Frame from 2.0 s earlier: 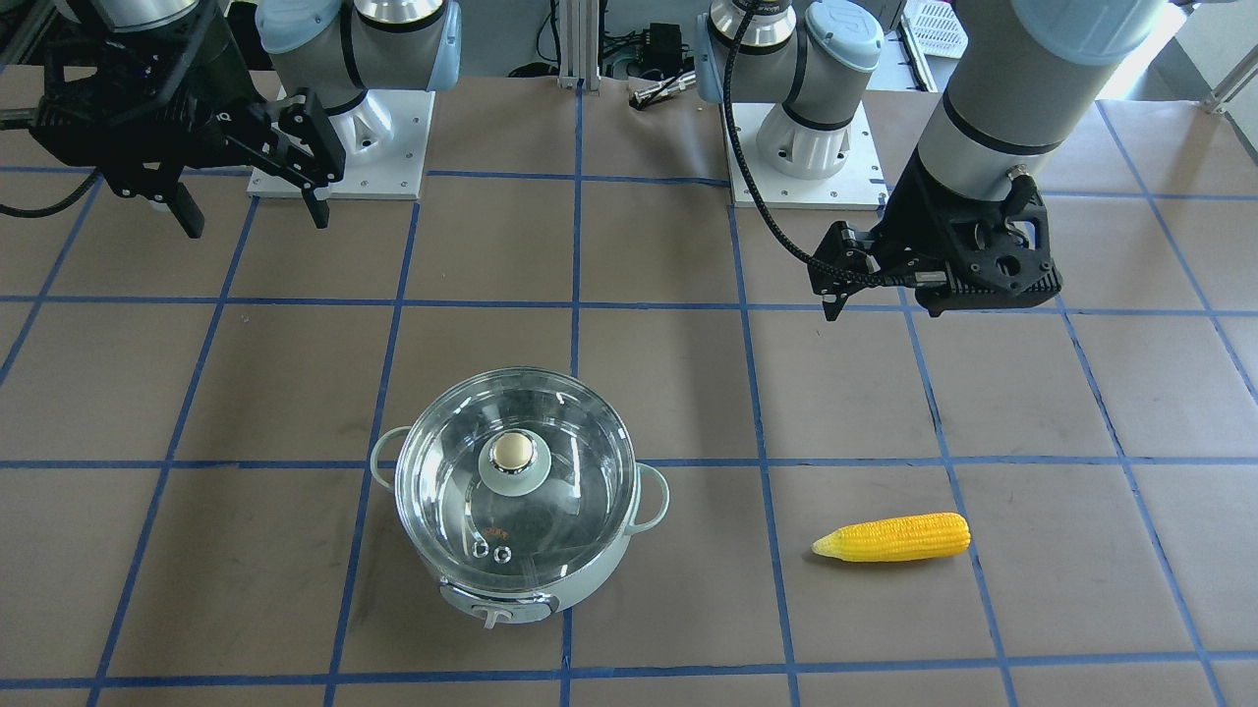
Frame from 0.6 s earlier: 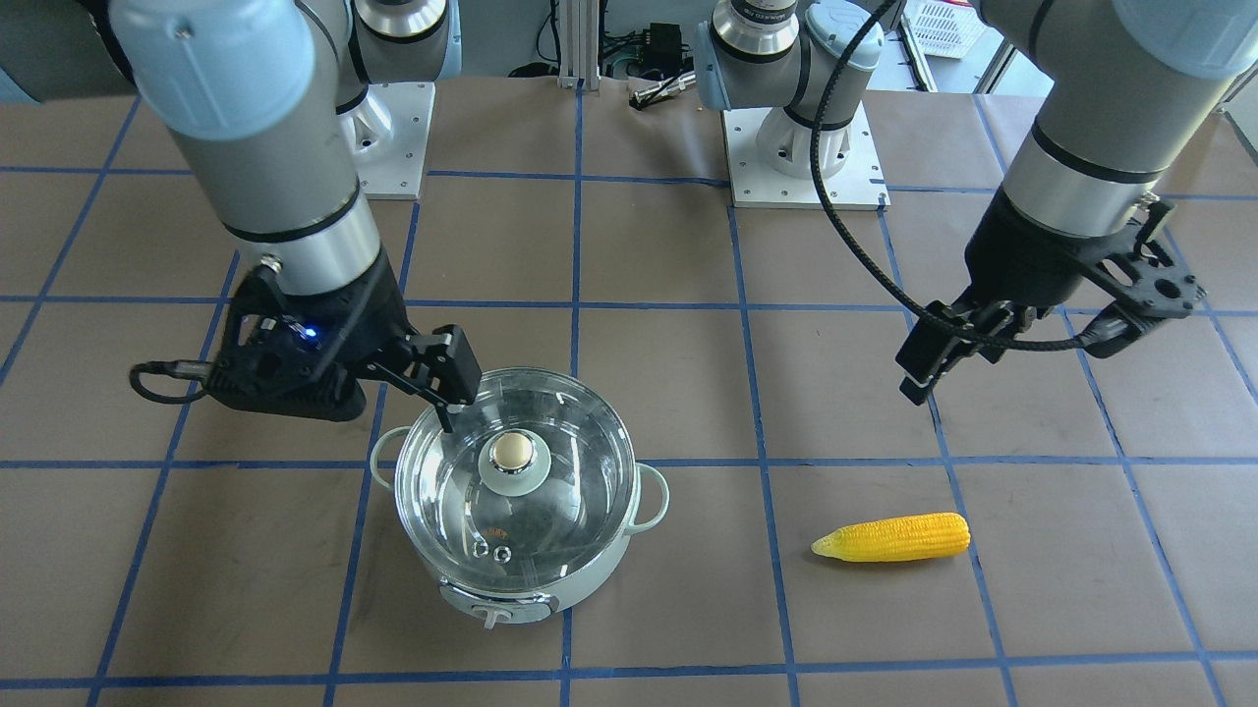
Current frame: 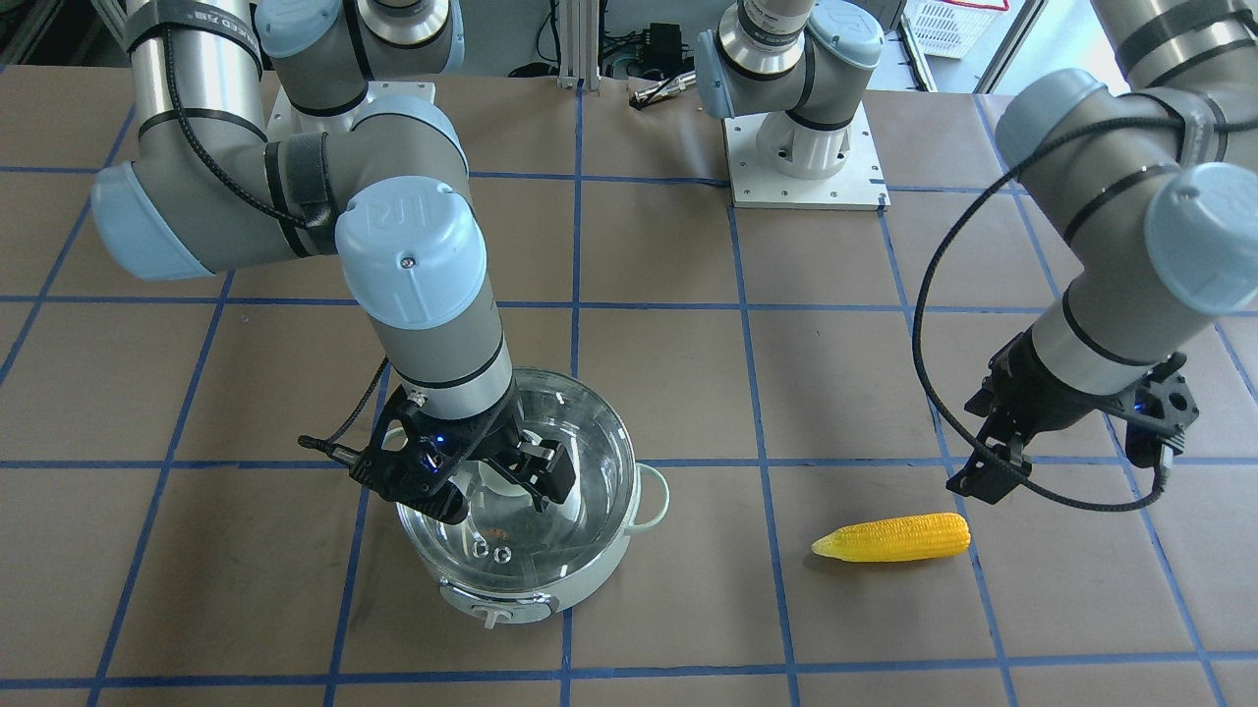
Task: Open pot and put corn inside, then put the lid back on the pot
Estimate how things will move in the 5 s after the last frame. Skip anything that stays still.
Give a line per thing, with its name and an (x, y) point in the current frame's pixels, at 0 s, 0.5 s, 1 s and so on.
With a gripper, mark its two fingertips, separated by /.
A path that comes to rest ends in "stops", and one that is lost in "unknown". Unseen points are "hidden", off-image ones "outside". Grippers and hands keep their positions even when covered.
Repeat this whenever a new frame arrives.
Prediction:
glass pot lid: (515, 471) (515, 471) (511, 466) (499, 448) (486, 430) (418, 405) (250, 369) (83, 332) (19, 324) stops
yellow corn cob: (894, 538) (894, 538) (894, 538) (894, 538) (894, 538) (897, 535) (903, 528) (910, 521) (797, 496) (657, 460) (531, 423)
robot's left gripper: (971, 416)/(956, 488) (925, 452)/(922, 526) (917, 489)/(925, 564) (911, 504)/(925, 580) (902, 507)/(915, 581) (894, 508)/(905, 580) (893, 525)/(897, 561) (918, 514)/(924, 541) (810, 486)/(814, 514) (618, 444)/(614, 469) (536, 416)/(528, 439)
robot's right gripper: (540, 501)/(460, 467) (550, 497)/(476, 465) (545, 485)/(487, 460) (541, 468)/(500, 449) (534, 445)/(491, 427) (430, 387)/(380, 374) (146, 317)/(82, 309) (29, 299)/outside (7, 306)/outside stops

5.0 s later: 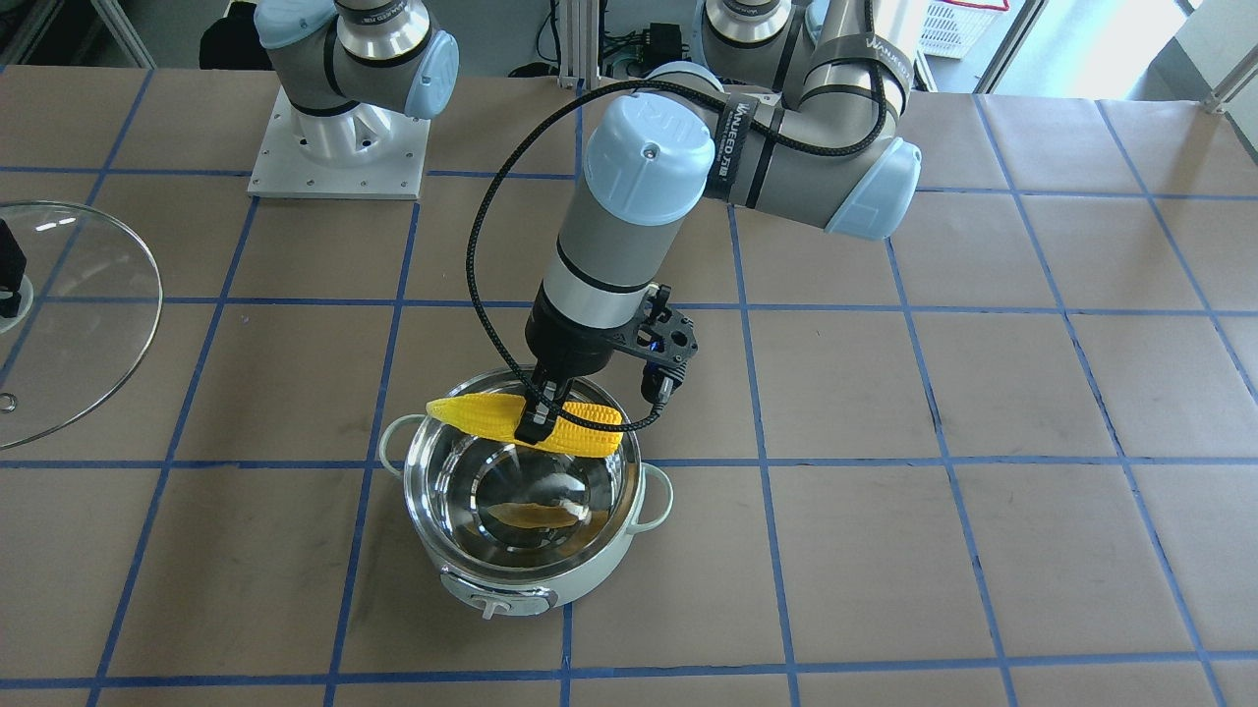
glass pot lid: (18, 326) (18, 327) (20, 329) (59, 340) (138, 364) (297, 413) (415, 446) (467, 453) (520, 459) stops
yellow corn cob: (529, 422) (521, 445) (513, 468) (524, 481) stops
robot's left gripper: (535, 416)/(527, 439) (519, 444)/(511, 467) (525, 453)/(510, 491) (529, 425)/(499, 490) (569, 427)/(510, 476) (757, 463)/(684, 491) (904, 404)/(818, 420) (975, 323)/(876, 337) (964, 328)/(867, 341) (928, 322)/(834, 330) (910, 315)/(819, 320)
robot's right gripper: (10, 308)/outside (11, 308)/outside (12, 310)/outside (31, 313)/outside (140, 343)/(78, 337) (319, 401)/(263, 393) (459, 438)/(408, 429) (528, 441)/(481, 430) (541, 452)/(495, 441) stops

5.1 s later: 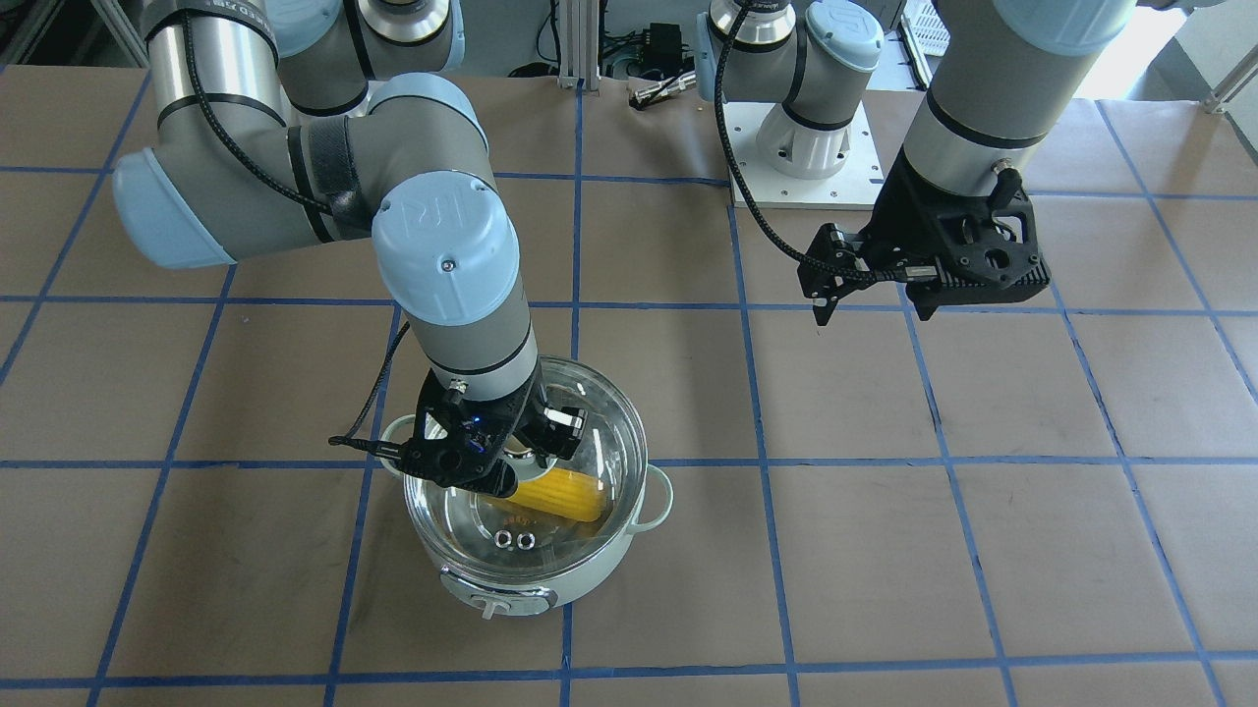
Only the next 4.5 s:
robot's right gripper: (543, 459)/(497, 448) (540, 459)/(494, 449) (541, 457)/(496, 447) (546, 462)/(495, 450) (536, 460)/(466, 446) (369, 360)/(274, 353) (312, 267)/(200, 259) (328, 258)/(217, 255) stops

